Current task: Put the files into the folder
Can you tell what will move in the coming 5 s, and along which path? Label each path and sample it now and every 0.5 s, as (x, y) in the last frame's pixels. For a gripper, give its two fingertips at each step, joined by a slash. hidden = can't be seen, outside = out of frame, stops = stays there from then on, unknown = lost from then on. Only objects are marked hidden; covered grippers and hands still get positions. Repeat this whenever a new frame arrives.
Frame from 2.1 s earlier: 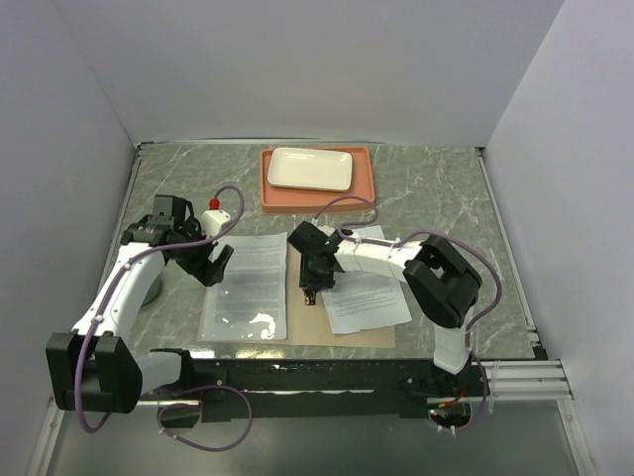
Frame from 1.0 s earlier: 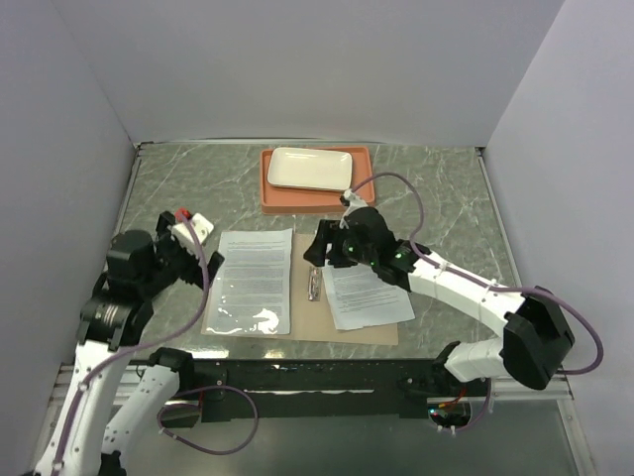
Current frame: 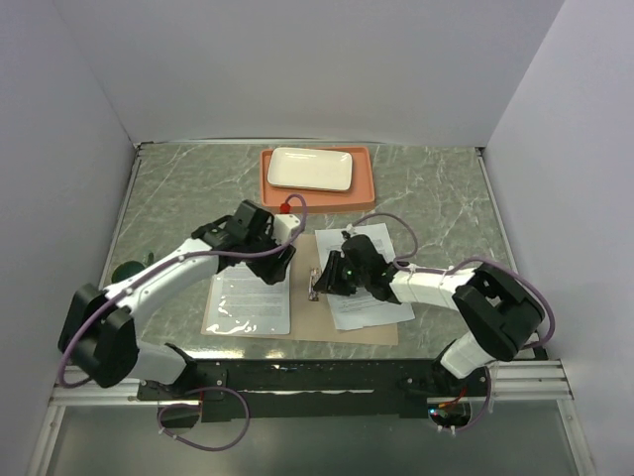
white printed paper sheets: (364, 276) (363, 276) (360, 276) (358, 275) (358, 275) (358, 275) (358, 275) (357, 274) (356, 272) (349, 269) (347, 268)
robot's left gripper: (272, 266)/(284, 278) (293, 272)/(302, 281) (302, 279)/(307, 283) (296, 284)/(304, 291) (297, 290)/(301, 293) (297, 289)/(301, 292) (298, 290)/(302, 293) (298, 292)/(302, 295) (300, 294)/(304, 297) (301, 288)/(305, 291) (300, 267)/(304, 269)

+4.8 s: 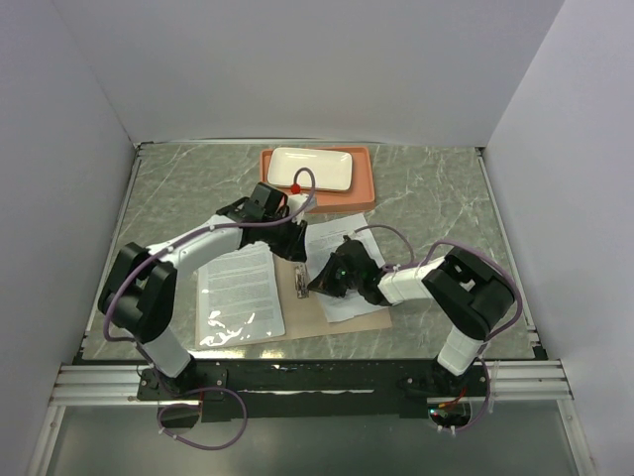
robot's left gripper: (303, 258)/(307, 260) (296, 292)/(299, 294) (297, 289)/(300, 291) (296, 293)/(299, 294) (297, 293)/(300, 295) (299, 296)/(301, 297) (299, 295)/(301, 296) (284, 254)/(291, 258) (268, 243)/(290, 255) (264, 233)/(285, 245) (236, 214)/(259, 223)
robot's right gripper: (310, 287)/(310, 287) (310, 288)/(310, 288) (309, 288)/(309, 288) (309, 288)/(309, 288) (309, 288)/(309, 288) (309, 288)/(309, 288) (308, 286)/(308, 286) (304, 289)/(304, 289) (311, 294)/(311, 294) (305, 284)/(310, 285) (290, 268)/(300, 269)

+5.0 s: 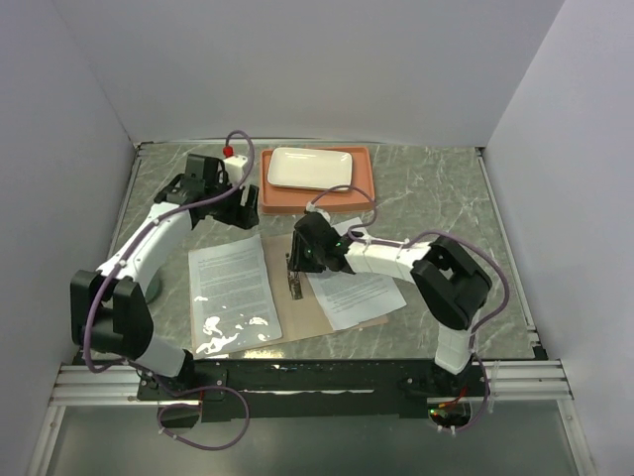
white printed paper sheets: (349, 273) (349, 273) (350, 273) (360, 282) (361, 283) (361, 283) (358, 284) (354, 285) (351, 286) (344, 284) (344, 284)
robot's left gripper: (236, 213)/(259, 222) (247, 222)/(266, 229) (249, 217)/(268, 224) (257, 221)/(275, 229) (261, 223)/(279, 232) (284, 253)/(299, 265) (283, 265)/(298, 277) (282, 272)/(297, 284) (284, 273)/(298, 285) (286, 274)/(300, 287) (293, 267)/(306, 280)
robot's right gripper: (290, 267)/(299, 268) (290, 270)/(300, 270) (296, 272)/(299, 272) (304, 274)/(312, 275) (334, 252)/(351, 254) (396, 280)/(413, 287) (394, 291)/(410, 298) (387, 298)/(402, 306) (379, 300)/(394, 307) (370, 300)/(385, 306) (377, 266)/(393, 273)

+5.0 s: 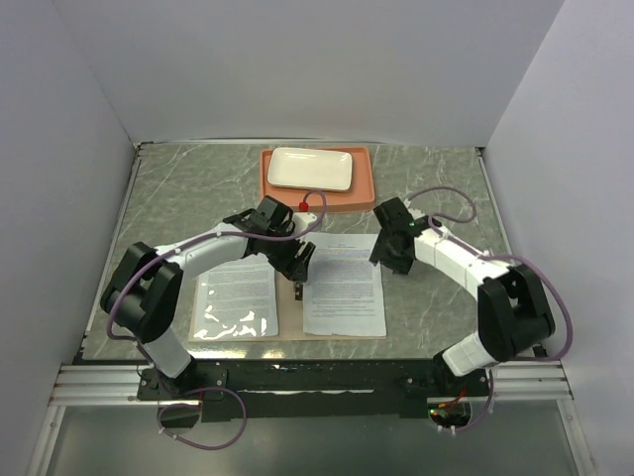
robot's left gripper: (293, 267)/(307, 280) (296, 272)/(309, 284) (296, 272)/(310, 284) (297, 273)/(310, 284) (294, 273)/(308, 284) (285, 262)/(300, 274) (285, 278)/(300, 285) stops
robot's right gripper: (377, 264)/(394, 271) (373, 256)/(389, 262) (368, 257)/(383, 263) (360, 259)/(376, 265) (359, 260)/(375, 265) (357, 257)/(373, 262) (358, 257)/(373, 261) (351, 257)/(367, 261) (350, 252)/(366, 255) (367, 244)/(381, 249) (359, 247)/(373, 252)

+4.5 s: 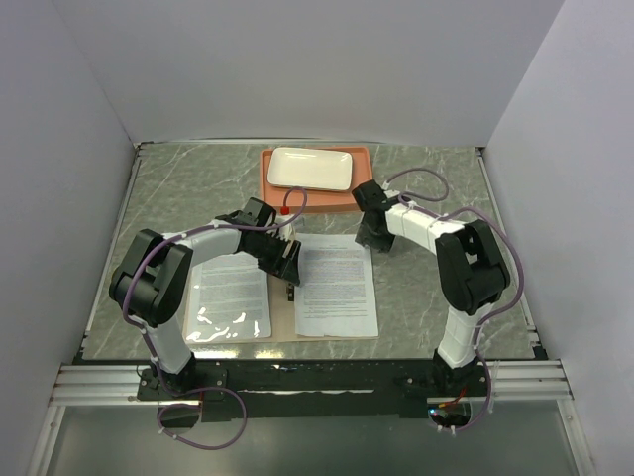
robot's right gripper: (366, 245)/(380, 250) (359, 247)/(373, 252) (359, 249)/(372, 255) (356, 252)/(370, 257) (353, 255)/(368, 259) (350, 257)/(365, 259) (342, 253)/(359, 255) (351, 258)/(369, 260) (359, 264)/(380, 265) (369, 269)/(390, 270) (333, 261)/(347, 262)

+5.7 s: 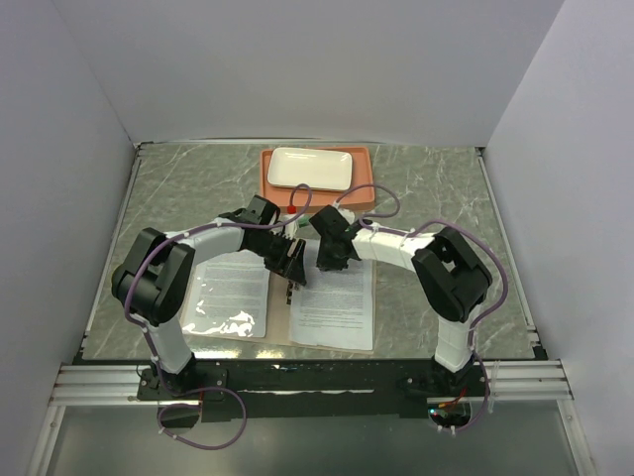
robot's left gripper: (294, 278)/(306, 284) (280, 240)/(293, 248) (247, 265)/(262, 273) (240, 260)/(255, 268) stops
robot's right gripper: (321, 267)/(325, 268) (319, 267)/(327, 270) (299, 248)/(309, 252) (291, 249)/(300, 251) (288, 249)/(297, 252) (286, 248)/(294, 251) (284, 253)/(293, 256) (282, 257)/(290, 259) (281, 258)/(288, 260) (278, 254)/(285, 257) (276, 259)/(282, 262)

